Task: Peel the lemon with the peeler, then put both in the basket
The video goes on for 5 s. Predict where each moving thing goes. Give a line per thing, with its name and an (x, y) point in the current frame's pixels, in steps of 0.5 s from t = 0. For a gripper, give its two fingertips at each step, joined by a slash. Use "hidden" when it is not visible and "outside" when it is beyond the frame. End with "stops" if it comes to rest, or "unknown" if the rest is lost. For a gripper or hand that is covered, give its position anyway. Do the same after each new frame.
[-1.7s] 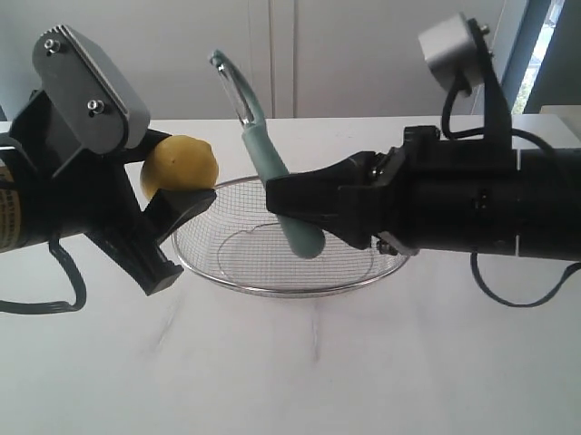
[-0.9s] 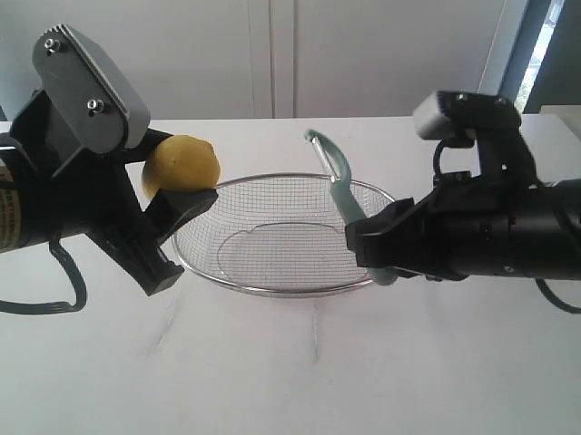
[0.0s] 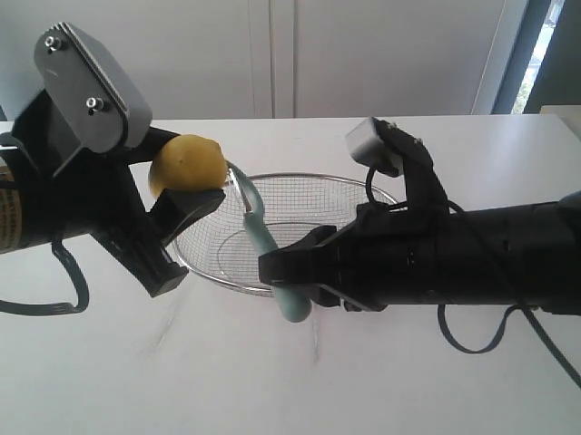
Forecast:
teal peeler: (265, 245) (258, 234) (257, 225) (264, 188) (284, 133) (400, 122) (336, 247) (310, 242) (283, 237) (257, 231) (264, 216)
robot's right gripper: (258, 272)/(279, 271) (250, 261)/(271, 259) (249, 256)/(270, 255) (254, 222)/(275, 220) (282, 180)/(305, 173) (388, 170)/(414, 165) (331, 275)/(352, 271) (248, 294)/(268, 290) (243, 265)/(263, 260) (246, 256)/(267, 251) (254, 235)/(276, 231)

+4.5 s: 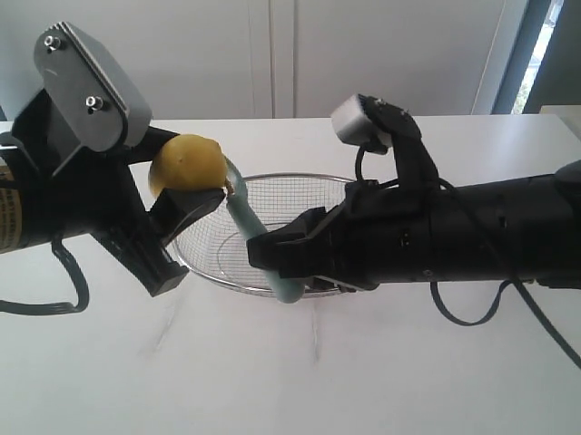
teal peeler: (257, 231) (264, 216) (273, 216) (271, 216) (271, 203) (279, 151) (369, 89) (314, 213) (275, 228) (267, 206) (277, 151)
robot's right gripper: (246, 256)/(267, 251) (254, 235)/(276, 231) (269, 238)/(291, 234) (267, 239)/(288, 235) (265, 235)/(288, 232) (278, 182)/(301, 178) (362, 125)/(388, 119) (321, 262)/(345, 260) (264, 246)/(290, 243) (261, 226)/(287, 224) (276, 176)/(303, 175)

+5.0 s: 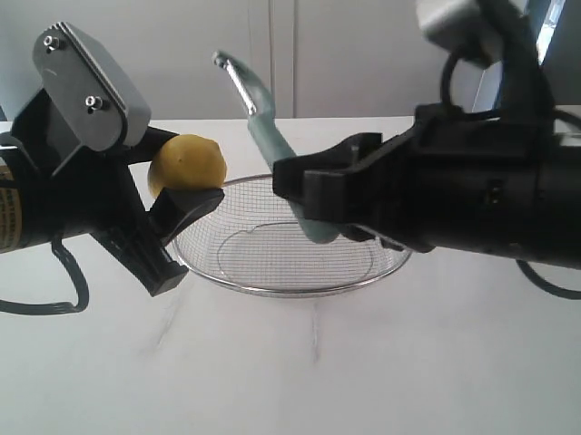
yellow lemon: (187, 168) (187, 168) (188, 168) (192, 168) (192, 168) (192, 168) (192, 168) (189, 168) (175, 152) (284, 199) (309, 225)
teal peeler: (277, 151) (390, 14) (350, 173) (352, 223) (350, 226) (348, 235) (306, 253) stops
robot's left gripper: (171, 143)/(220, 196) (171, 144)/(220, 196) (172, 143)/(221, 196) (176, 143)/(224, 196) (176, 143)/(224, 196) (176, 143)/(224, 196) (176, 143)/(224, 196) (173, 143)/(221, 196) (148, 151)/(199, 197) (297, 196)/(336, 223) (304, 212)/(337, 242)
robot's right gripper: (276, 176)/(303, 175) (383, 62)/(413, 57) (348, 190)/(368, 182) (349, 237)/(367, 229) (347, 243)/(365, 235) (345, 254)/(363, 247) (340, 232)/(361, 224) (398, 190)/(398, 190) (441, 155)/(441, 155) (443, 143)/(443, 143) (443, 143)/(443, 143)

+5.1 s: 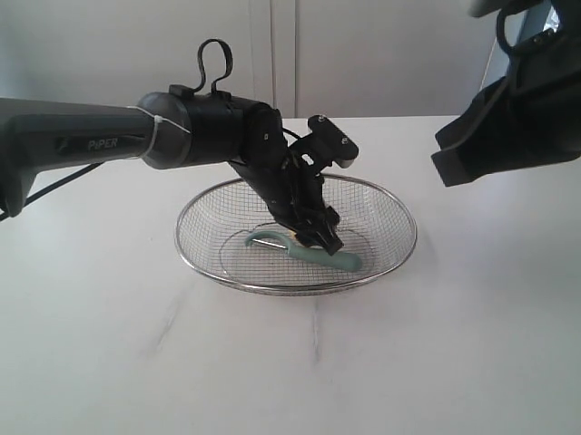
teal peeler: (306, 253) (297, 258) stops
robot's left gripper: (304, 212)/(336, 242) (296, 210)/(336, 249) (272, 174)/(308, 209) (183, 184)/(186, 186) (37, 207)/(41, 210) outside outside outside outside outside outside

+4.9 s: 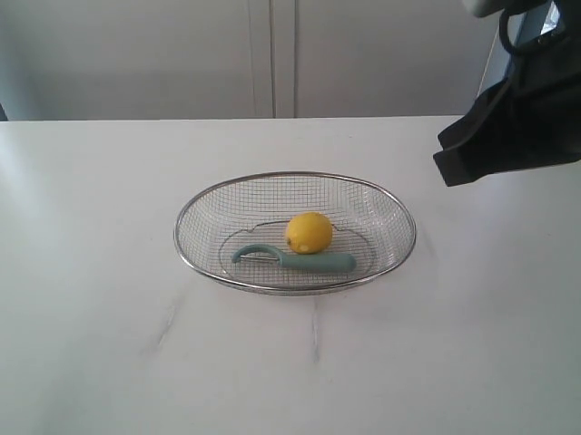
robot's right gripper: (445, 144)/(446, 144) (445, 144)/(446, 144) (445, 144)/(446, 144) (448, 141)/(448, 141) outside outside outside outside outside outside outside

